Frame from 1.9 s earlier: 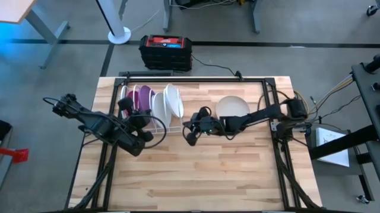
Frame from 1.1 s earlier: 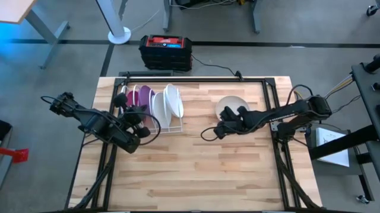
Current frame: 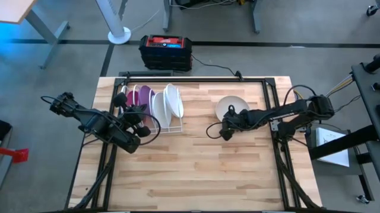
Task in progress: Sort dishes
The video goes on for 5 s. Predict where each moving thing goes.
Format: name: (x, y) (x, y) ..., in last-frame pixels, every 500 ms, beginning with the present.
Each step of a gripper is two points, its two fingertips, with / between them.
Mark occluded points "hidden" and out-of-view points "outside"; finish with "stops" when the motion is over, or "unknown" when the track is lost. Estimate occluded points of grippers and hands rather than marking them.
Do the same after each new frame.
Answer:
beige plate: (233, 110) (234, 109) (236, 109) (226, 111) (216, 109) (204, 103) (192, 96) (176, 92) (164, 92) (167, 91) (157, 96)
left gripper: (138, 118)/(139, 120) (138, 118)/(139, 120) (138, 118)/(139, 120) (138, 118)/(139, 120) (138, 118)/(139, 120) (138, 118)/(140, 120) (139, 118)/(140, 121) (139, 118)/(140, 121) (139, 118)/(140, 121) (136, 109)/(137, 111) (133, 107)/(134, 109)
right gripper: (236, 118)/(232, 122) (235, 118)/(232, 121) (235, 117)/(232, 121) (227, 118)/(225, 121) (218, 117)/(217, 120) (208, 113)/(207, 115) (197, 109)/(197, 111) (182, 107)/(182, 109) (167, 106)/(167, 108) (168, 102)/(168, 104) (159, 110)/(159, 112)

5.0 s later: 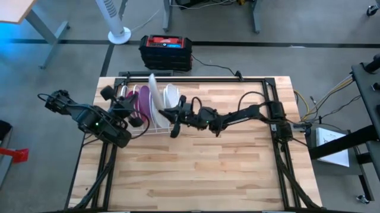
beige plate: (157, 96) (156, 98) (155, 100) (155, 101) (156, 102) (157, 104) (161, 108) stops
right gripper: (159, 110)/(159, 112) (154, 114)/(153, 116) (153, 115)/(153, 117) (153, 116)/(153, 118) (154, 115)/(153, 117) (155, 114)/(154, 116) (160, 114)/(154, 117) (161, 112)/(154, 119) (163, 111)/(154, 120) (165, 108)/(156, 118) (167, 105)/(158, 116)

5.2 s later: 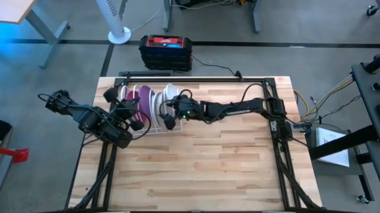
left gripper: (134, 110)/(135, 112) (134, 112)/(135, 115) (134, 114)/(135, 117) (134, 117)/(135, 119) (134, 117)/(135, 119) (134, 117)/(135, 119) (134, 117)/(135, 119) (134, 117)/(135, 119) (134, 117)/(135, 119) (135, 117)/(136, 119) (138, 117)/(139, 119)
right gripper: (168, 104)/(159, 115) (169, 111)/(161, 123) (170, 119)/(162, 131) (170, 126)/(163, 139) (167, 125)/(161, 138) (165, 123)/(158, 137) (162, 122)/(154, 135) (162, 122)/(153, 135) (167, 122)/(159, 135) (176, 120)/(169, 133) (190, 116)/(182, 128)

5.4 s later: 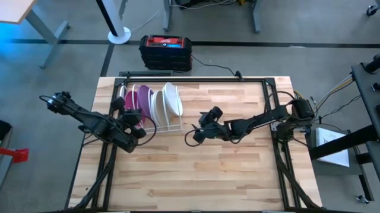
left gripper: (140, 117)/(141, 120) (167, 119)/(167, 121) (172, 118)/(172, 120) (163, 115)/(163, 117) (169, 110)/(169, 111) (158, 110)/(158, 112) (149, 114)/(149, 116) (146, 116)/(146, 117) (143, 117)/(143, 118) (139, 116)/(139, 117) (136, 114)/(136, 115)
right gripper: (200, 112)/(192, 124) (182, 115)/(180, 130) (182, 112)/(183, 129) (194, 106)/(194, 123) (196, 102)/(195, 118) (205, 101)/(204, 117) (220, 104)/(219, 120) (228, 106)/(228, 123) (236, 109)/(237, 126) (250, 111)/(252, 129) (265, 114)/(268, 133)

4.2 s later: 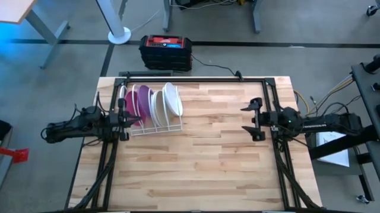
left gripper: (142, 118)/(142, 119) (138, 115)/(138, 116) (136, 114)/(136, 115) (137, 114)/(137, 115) (142, 118)/(142, 120) (148, 124)/(148, 125) (146, 124)/(146, 125) (145, 127)/(145, 128) (148, 134)/(147, 136) (140, 122)/(140, 124) (130, 106)/(131, 108)
right gripper: (240, 109)/(241, 127) (257, 112)/(259, 131) (267, 115)/(270, 133) (259, 118)/(263, 137) (248, 119)/(251, 137) (241, 118)/(243, 134) stops

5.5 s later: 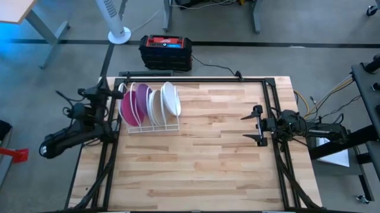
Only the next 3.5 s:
left gripper: (121, 90)/(122, 92) (114, 94)/(115, 96) (114, 98)/(116, 100) (117, 102)/(118, 104) stops

